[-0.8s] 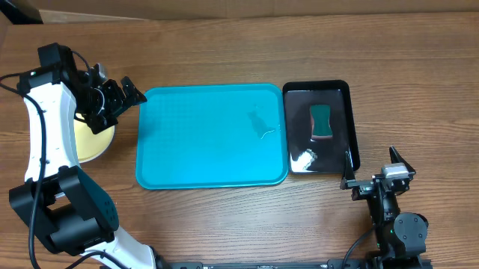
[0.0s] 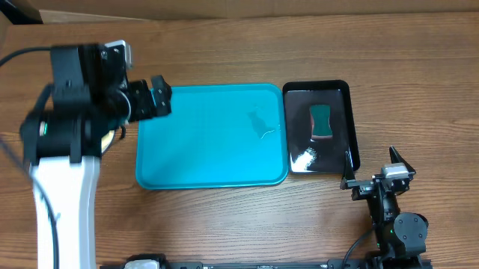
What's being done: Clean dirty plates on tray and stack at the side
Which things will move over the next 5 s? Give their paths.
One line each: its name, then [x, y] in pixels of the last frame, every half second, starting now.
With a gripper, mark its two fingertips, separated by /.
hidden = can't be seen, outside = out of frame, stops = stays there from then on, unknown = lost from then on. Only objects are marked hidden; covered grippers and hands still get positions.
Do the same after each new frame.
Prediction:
robot's left gripper: [131, 100]/[174, 92] [119, 113]/[170, 111] [120, 162]/[171, 160] [121, 158]/[168, 156] [97, 143]/[153, 156] [114, 148]/[164, 159] [132, 149]/[171, 149] [131, 162]/[168, 156] stops

